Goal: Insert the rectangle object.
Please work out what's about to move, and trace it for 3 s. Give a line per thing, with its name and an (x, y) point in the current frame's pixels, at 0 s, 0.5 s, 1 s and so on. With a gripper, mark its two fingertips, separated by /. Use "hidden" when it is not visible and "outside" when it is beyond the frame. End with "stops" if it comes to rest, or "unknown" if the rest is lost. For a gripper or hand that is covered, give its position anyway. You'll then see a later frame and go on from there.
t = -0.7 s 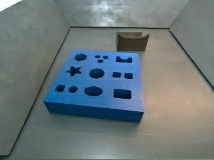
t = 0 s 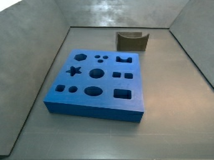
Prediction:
blue-gray rectangular peg: hidden hidden hidden (117, 52) (120, 63) (124, 77) (127, 81)
robot gripper: outside outside outside (103, 51)/(130, 54) (107, 62)/(132, 65) (113, 77)/(136, 81) (115, 82)/(139, 86)

